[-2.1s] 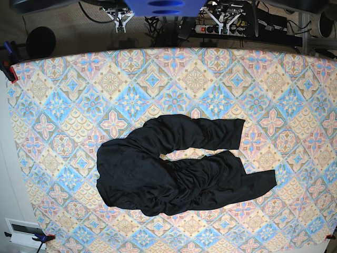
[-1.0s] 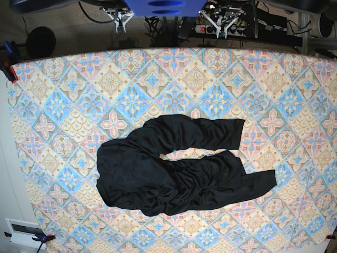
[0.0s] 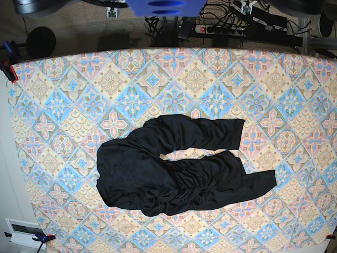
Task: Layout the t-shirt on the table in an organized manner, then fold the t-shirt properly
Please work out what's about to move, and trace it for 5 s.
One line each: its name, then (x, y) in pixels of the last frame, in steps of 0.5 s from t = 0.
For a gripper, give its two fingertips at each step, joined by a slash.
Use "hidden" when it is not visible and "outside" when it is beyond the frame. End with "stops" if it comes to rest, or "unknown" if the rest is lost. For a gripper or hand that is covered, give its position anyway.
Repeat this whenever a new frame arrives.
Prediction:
robot's left gripper: outside outside (246, 5)/(246, 5) (246, 14)/(245, 14) (247, 43)/(246, 43) (244, 73)/(243, 73) (239, 99)/(239, 99) (232, 113)/(225, 113) (222, 120)/(213, 122) (221, 126)/(214, 130) (218, 124)/(218, 124)
robot's right gripper: outside (103, 9)/(103, 9) (100, 13)/(100, 13) (102, 23)/(102, 23) (105, 29)/(105, 29) (105, 45)/(105, 45) (108, 74)/(108, 74) (107, 100)/(104, 100) (107, 112)/(102, 112) stops

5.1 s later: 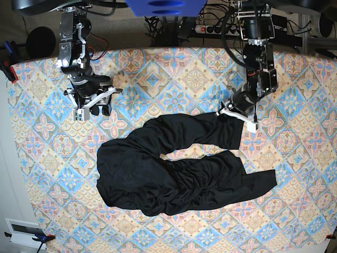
black long-sleeved t-shirt: (176, 168) (188, 163) (197, 160) (199, 158) stops
robot's left gripper: (223, 117)/(223, 118) (268, 92)/(268, 92) (294, 74)/(293, 75) (294, 74)/(293, 75) (289, 73)/(289, 73) (288, 75)/(287, 75) (288, 75)/(288, 75) (288, 78)/(288, 78) stops
robot's right gripper: (109, 111)/(100, 110) (103, 125)/(94, 124) (116, 145)/(106, 143) (129, 160)/(118, 160) (144, 158)/(133, 159) (151, 149)/(140, 151) (152, 152)/(141, 154) (154, 153)/(143, 155) (154, 156)/(143, 158) (159, 149)/(148, 153) (161, 146)/(153, 148)

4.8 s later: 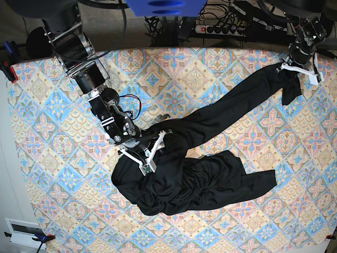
black long-sleeved t-shirt: (199, 158) (199, 158) (197, 158) (192, 157) (186, 154) (181, 151) (178, 150) (175, 149) (172, 149) stops
robot's left gripper: (288, 78)/(288, 78) (288, 78)/(288, 78) (289, 78)/(288, 79) (289, 81)/(288, 81) (289, 89)/(289, 89) (290, 99)/(289, 99) (286, 101)/(285, 101) (284, 118)/(272, 125) (243, 145)/(232, 152) (225, 158)/(215, 165) (237, 153)/(237, 153)
robot's right gripper: (163, 146)/(152, 150) (157, 147)/(157, 147) (145, 149)/(145, 149) (127, 136)/(126, 136) (104, 127)/(103, 127) (96, 128)/(96, 128) (84, 124)/(84, 124) (74, 126)/(74, 126) (74, 121)/(74, 121) (75, 121)/(75, 121) (68, 117)/(68, 117)

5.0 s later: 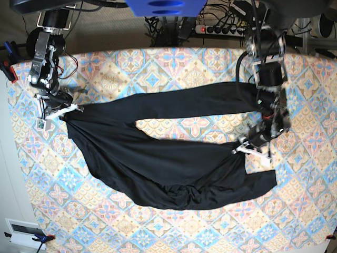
black long-sleeved t-shirt: (171, 147) (180, 141) (195, 136) (204, 132) (204, 132) (204, 132) (204, 132) (203, 133) (197, 138) (191, 143) (189, 145)
robot's left gripper: (237, 153)/(237, 153) (281, 134)/(280, 134) (313, 120)/(312, 121) (312, 115)/(311, 115) (305, 109)/(301, 113) (302, 105)/(298, 109) (301, 105)/(296, 109) (301, 105)/(296, 109) (301, 106)/(296, 110) (302, 115)/(298, 119) (309, 134)/(304, 139)
robot's right gripper: (68, 117)/(68, 117) (69, 113)/(69, 113) (102, 103)/(102, 103) (104, 117)/(97, 117) (130, 145)/(121, 147) (132, 157)/(123, 160) (145, 157)/(136, 160) (143, 157)/(140, 158) (132, 182)/(132, 182) (102, 204)/(101, 204) (103, 211)/(96, 211)

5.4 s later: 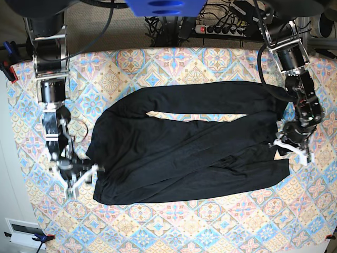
black long-sleeved t-shirt: (187, 147) (187, 147) (199, 142) (200, 142) (200, 141) (203, 136) (208, 131) (210, 131) stops
robot's left gripper: (287, 151)/(281, 154) (261, 147)/(261, 147) (292, 140)/(292, 140) (293, 140)/(292, 140) (296, 134)/(295, 134) (291, 111)/(291, 111) (297, 93)/(296, 93) (293, 91)/(293, 91) (287, 91)/(286, 91) stops
robot's right gripper: (91, 182)/(83, 182) (96, 150)/(88, 150) (103, 145)/(95, 148) (105, 148)/(96, 151) (100, 146)/(96, 147) (101, 130)/(100, 131) (100, 145)/(92, 146) (127, 177)/(117, 181) (128, 169)/(114, 172) (130, 167)/(116, 170) (144, 163)/(138, 166)

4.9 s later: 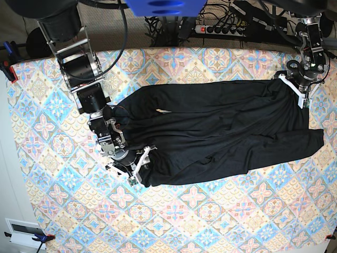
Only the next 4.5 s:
black long-sleeved t-shirt: (211, 131) (212, 130) (216, 129) (220, 127) (224, 125) stops
robot's left gripper: (286, 91)/(285, 91) (282, 110)/(282, 110) (285, 113)/(284, 113) (291, 114)/(290, 114) (290, 114)/(290, 114) (290, 113)/(289, 113) (290, 109)/(283, 109) (289, 109)/(279, 109) (311, 111)/(302, 114) (308, 145)/(298, 148)
robot's right gripper: (147, 163)/(137, 166) (146, 161)/(146, 161) (141, 152)/(141, 152) (140, 119)/(140, 119) (136, 106)/(128, 110) (135, 138)/(126, 142) (139, 131)/(126, 135) (149, 121)/(137, 126) (144, 124)/(143, 124) (147, 132)/(146, 132)

